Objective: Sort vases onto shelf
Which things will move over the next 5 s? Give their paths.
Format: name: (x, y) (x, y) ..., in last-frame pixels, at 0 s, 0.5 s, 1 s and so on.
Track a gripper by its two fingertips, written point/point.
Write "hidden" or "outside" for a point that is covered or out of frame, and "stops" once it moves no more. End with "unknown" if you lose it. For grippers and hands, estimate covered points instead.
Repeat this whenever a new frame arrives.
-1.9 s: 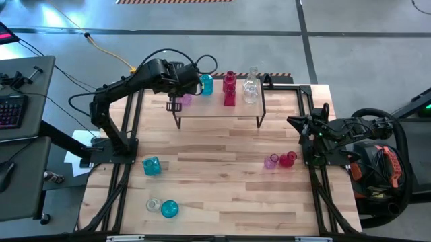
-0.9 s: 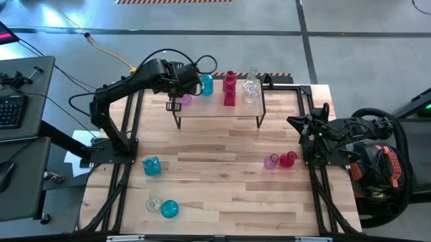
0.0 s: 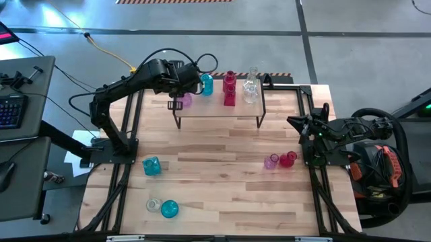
robot's left gripper: (180, 84)/(180, 87) (180, 82)/(180, 85) (178, 79)/(179, 83) (175, 81)/(175, 84) (173, 108)/(173, 112) (158, 141)/(159, 144) (147, 154)/(149, 157) (145, 157)/(148, 164) (147, 159)/(150, 165) (148, 162)/(149, 164) (150, 164)/(150, 165)

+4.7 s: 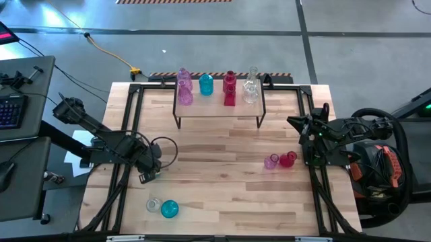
square teal glass vase: hidden hidden (171, 156) (183, 136) (195, 116) (204, 104) (207, 97) (206, 96) stops
robot's left gripper: (148, 164)/(149, 164) (153, 163)/(153, 164) (165, 151)/(165, 153) (179, 131)/(179, 132) (190, 111)/(190, 113) (199, 101)/(199, 102) (201, 94)/(201, 95) (202, 93)/(202, 94) (200, 91)/(201, 92) stops

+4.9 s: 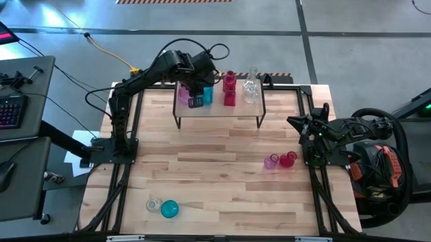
robot's left gripper: (201, 89)/(201, 91) (202, 88)/(202, 90) (202, 87)/(202, 89) (202, 87)/(202, 90) (205, 85)/(205, 88) (205, 83)/(205, 86) (205, 81)/(205, 84) (207, 79)/(206, 82) (207, 77)/(207, 80) (205, 77)/(205, 80) (196, 103)/(196, 106)

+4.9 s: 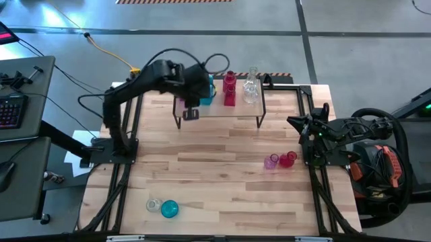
robot's left gripper: (198, 98)/(199, 101) (178, 128)/(178, 131) (157, 154)/(157, 158) (149, 180)/(149, 183) (150, 194)/(150, 197) (152, 201)/(151, 204) (153, 202)/(153, 205) (153, 202)/(152, 205) (152, 200)/(152, 203) stops

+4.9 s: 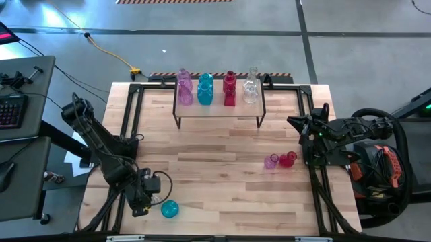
clear glass vase: (152, 200) (154, 201) (156, 193) (158, 185) (163, 176) (176, 165) (189, 154) (197, 145) (205, 137) (209, 131) (209, 126)
robot's left gripper: (152, 197)/(152, 200) (153, 198)/(153, 200) (154, 197)/(154, 197) (154, 188)/(154, 188) (162, 171)/(162, 171) (175, 160)/(175, 160) (185, 149)/(185, 149) (190, 142)/(190, 142) (197, 131)/(197, 132) (198, 124)/(198, 124) (198, 121)/(198, 121)
robot's right gripper: (287, 119)/(287, 118) (287, 119)/(287, 118) (287, 119)/(287, 118) (287, 119)/(287, 118) (287, 119)/(287, 118) (287, 119)/(287, 118) (287, 119)/(287, 118) (285, 122)/(288, 119) (283, 129)/(287, 122) (283, 127)/(290, 118) (282, 114)/(285, 107)

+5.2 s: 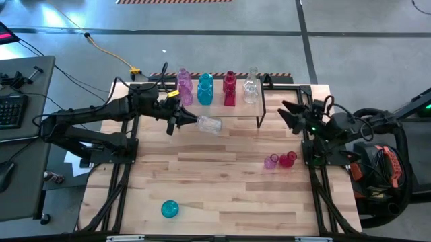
clear glass vase: (209, 124) (209, 125) (206, 133) (203, 142) (201, 149) (197, 152) (196, 152) (196, 152) (196, 152) (198, 149) (208, 132)
robot's left gripper: (198, 119)/(198, 120) (198, 120)/(198, 121) (197, 123)/(197, 123) (194, 134)/(194, 134) (192, 142)/(192, 143) (191, 146)/(190, 147) (191, 146)/(191, 146) (191, 146)/(191, 147) (191, 146)/(190, 147) (190, 142)/(189, 146) (184, 137)/(182, 140)
robot's right gripper: (278, 109)/(282, 102) (274, 97)/(282, 96) (248, 109)/(252, 102) (220, 121)/(227, 108) (200, 148)/(203, 132) (196, 161)/(199, 145) (193, 163)/(196, 147) (193, 161)/(196, 151) (193, 161)/(196, 151) (193, 162)/(197, 152) (200, 146)/(205, 136)

